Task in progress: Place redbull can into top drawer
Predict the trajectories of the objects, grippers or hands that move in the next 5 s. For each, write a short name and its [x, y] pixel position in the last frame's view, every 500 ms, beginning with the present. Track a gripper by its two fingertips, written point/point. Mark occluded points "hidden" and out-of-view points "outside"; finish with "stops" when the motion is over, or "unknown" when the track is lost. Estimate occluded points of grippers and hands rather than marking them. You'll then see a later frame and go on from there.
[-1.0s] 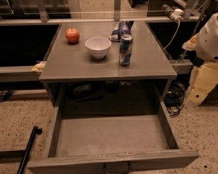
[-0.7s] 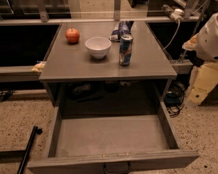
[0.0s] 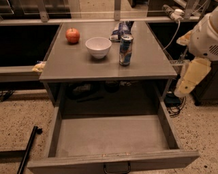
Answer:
blue and silver Red Bull can: [126, 50] [126, 50] [126, 50] [126, 50] [126, 50] [126, 50] [126, 50] [125, 50] [124, 50] [137, 51] [146, 57]
robot gripper: [178, 94]/[177, 42] [166, 82]/[168, 37] [158, 72]/[162, 34] [151, 65]/[156, 32] [142, 60]/[148, 32] [134, 59]/[139, 33] [126, 59]/[130, 34] [120, 58]/[124, 37] [119, 56]/[121, 41] [132, 56]/[134, 41] [140, 62]/[142, 47]

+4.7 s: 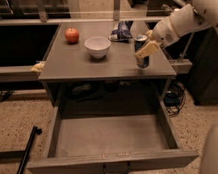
blue and silver Red Bull can: [142, 51] [148, 60] [154, 68] [157, 81] [151, 99] [145, 109] [142, 110] [139, 111] [138, 114] [138, 117] [138, 117]
robot gripper: [136, 56]/[138, 41] [141, 64]/[144, 50] [147, 73]/[149, 58] [150, 86]/[151, 72] [144, 103]/[144, 91] [139, 114]/[138, 102] [136, 115]/[135, 103] [133, 116]/[133, 104] [133, 119]/[132, 107] [134, 121]/[132, 109] [134, 121]/[132, 109]

